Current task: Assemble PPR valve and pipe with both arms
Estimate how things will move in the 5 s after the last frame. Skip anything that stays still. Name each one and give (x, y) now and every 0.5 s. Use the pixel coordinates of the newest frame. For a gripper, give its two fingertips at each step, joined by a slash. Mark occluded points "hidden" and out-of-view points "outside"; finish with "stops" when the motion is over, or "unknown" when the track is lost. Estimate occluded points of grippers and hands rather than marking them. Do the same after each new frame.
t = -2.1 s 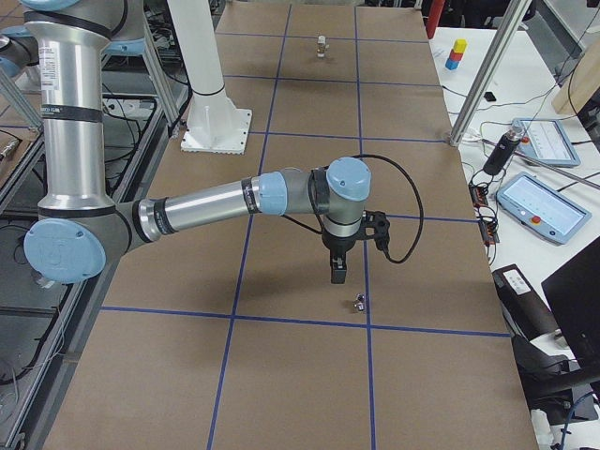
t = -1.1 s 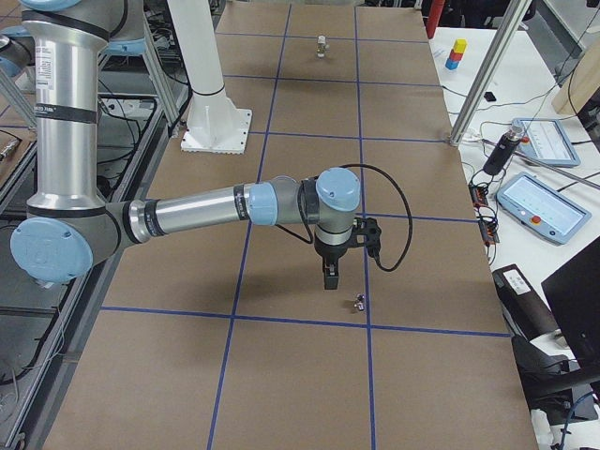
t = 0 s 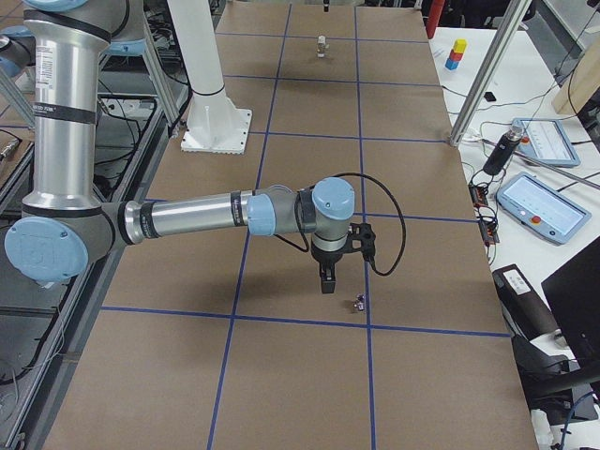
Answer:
white PPR valve: (322, 47) (322, 47) (322, 47) (322, 47) (322, 47) (322, 47) (322, 47) (325, 49) (330, 53) (335, 58) (342, 93)
robot's left gripper: (325, 2)/(324, 9) (323, 21)/(322, 29) (321, 29)/(319, 37) (319, 33)/(318, 42) (318, 36)/(317, 45) (319, 38)/(318, 46) (319, 41)/(319, 46) (320, 41)/(320, 45) (322, 39)/(322, 43) (333, 45)/(333, 49) (337, 81)/(338, 85)
robot's right gripper: (323, 259)/(326, 289) (323, 257)/(326, 287) (323, 255)/(326, 285) (323, 254)/(327, 284) (322, 251)/(326, 281) (322, 250)/(326, 280) (322, 250)/(326, 280) (322, 250)/(326, 280) (323, 250)/(327, 280) (325, 247)/(329, 277) (327, 245)/(334, 275)

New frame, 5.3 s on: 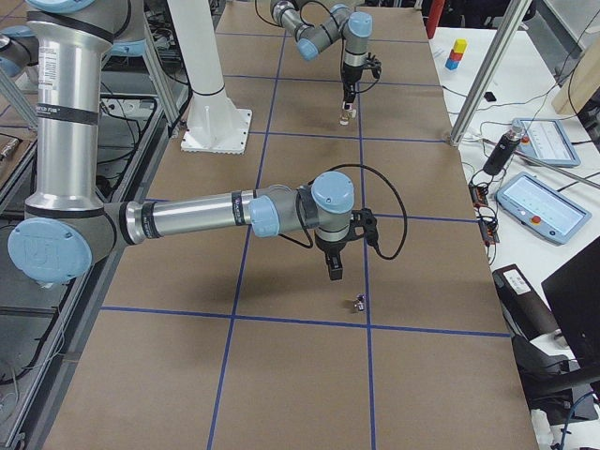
white PPR valve: (346, 114) (341, 123) (338, 127) stops
robot's left gripper: (344, 100)/(345, 105) (339, 115)/(339, 121) (336, 117)/(337, 123) (338, 119)/(339, 124) (339, 119)/(340, 125) (339, 119)/(340, 125) (338, 117)/(340, 125) (338, 104)/(340, 114) (334, 90)/(336, 99) stops
robot's right gripper: (327, 245)/(334, 274) (327, 245)/(333, 274) (326, 245)/(333, 274) (326, 245)/(333, 275) (326, 245)/(333, 275) (326, 245)/(333, 275) (327, 245)/(333, 274) (324, 251)/(330, 281) (333, 277)/(337, 307) (349, 281)/(349, 309) (353, 282)/(352, 306)

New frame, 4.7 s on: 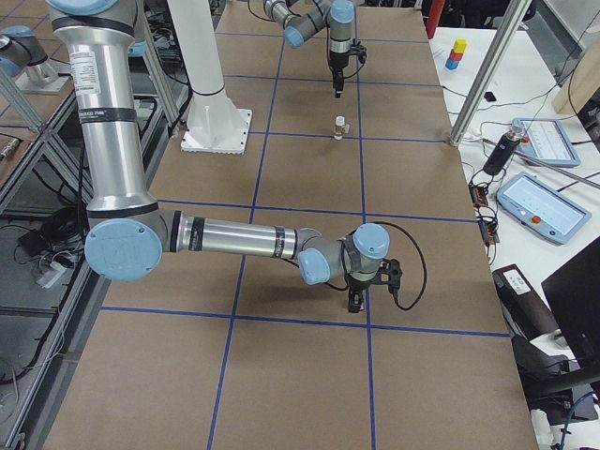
small metal pipe fitting: (359, 303) (359, 303) (359, 303) (359, 303) (359, 303) (359, 303) (359, 303) (359, 303) (360, 296) (363, 259) (366, 222)
robot's left gripper: (334, 89)/(336, 98) (334, 89)/(336, 98) (334, 89)/(336, 98) (335, 89)/(337, 98) (335, 89)/(337, 98) (335, 89)/(337, 98) (335, 89)/(337, 98) (335, 89)/(337, 98) (335, 89)/(337, 98) (336, 87)/(338, 96) (338, 71)/(338, 79)
robot's right gripper: (353, 281)/(352, 308) (352, 285)/(352, 306) (353, 286)/(352, 305) (354, 287)/(354, 305) (355, 287)/(355, 305) (355, 287)/(355, 305) (357, 289)/(356, 307) (359, 289)/(359, 306) (359, 295)/(359, 304) (370, 288)/(370, 296) (382, 242)/(380, 250)

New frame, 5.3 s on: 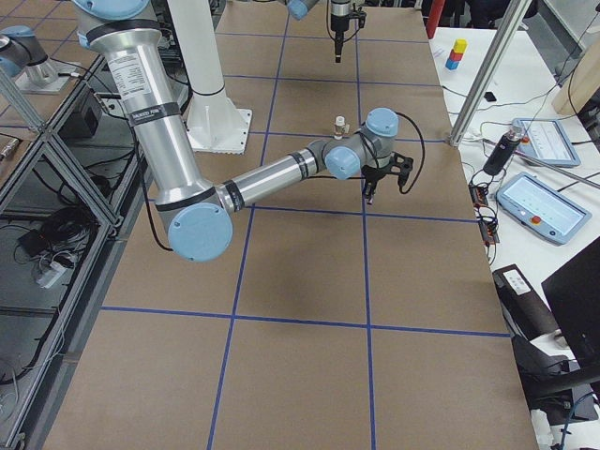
small metal pipe fitting: (368, 199) (349, 151) (336, 117) (336, 114) stops
robot's left gripper: (338, 57)/(337, 66) (335, 35)/(333, 44) (335, 19)/(333, 27) stops
robot's right gripper: (374, 201)/(371, 208) (351, 138)/(348, 144) (334, 109)/(331, 114) (334, 104)/(332, 109) (338, 106)/(335, 111) stops

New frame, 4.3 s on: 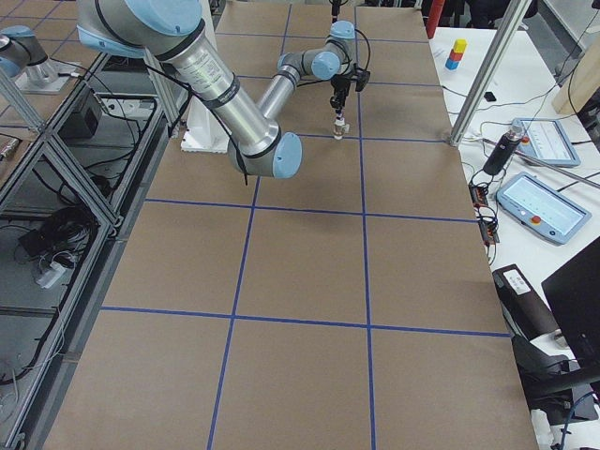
robot's left gripper: (335, 16)/(333, 24) (335, 15)/(333, 24) (335, 15)/(333, 24) (335, 15)/(333, 24) (335, 15)/(332, 23) (335, 15)/(332, 23) (335, 14)/(332, 22) (335, 13)/(332, 22) (335, 13)/(332, 21) (340, 6)/(337, 14) outside/(342, 0)
robot's right gripper: (341, 109)/(338, 114) (340, 109)/(337, 114) (340, 110)/(337, 115) (341, 112)/(338, 117) (342, 113)/(339, 117) (343, 113)/(340, 118) (345, 106)/(337, 119) (346, 104)/(337, 118) (347, 109)/(337, 124) (351, 144)/(345, 164) (348, 199)/(347, 224)

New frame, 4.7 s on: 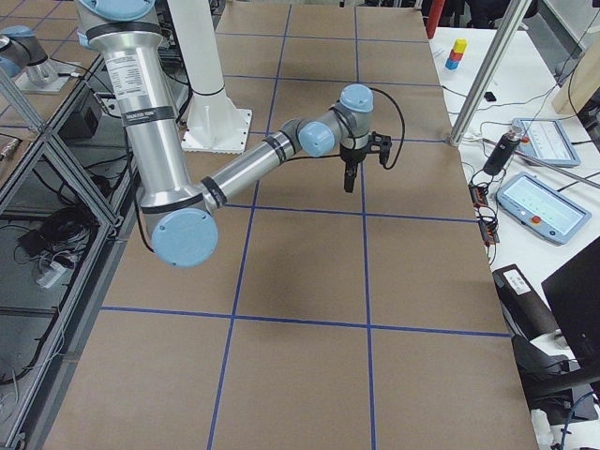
robot's left gripper: outside/(340, 7) outside outside outside outside stops
robot's right gripper: (352, 172)/(349, 194) (341, 220)/(340, 247) (332, 235)/(331, 264) (331, 237)/(330, 267) (333, 235)/(333, 264) (334, 239)/(334, 268) (334, 244)/(333, 273) (336, 253)/(335, 284) stops

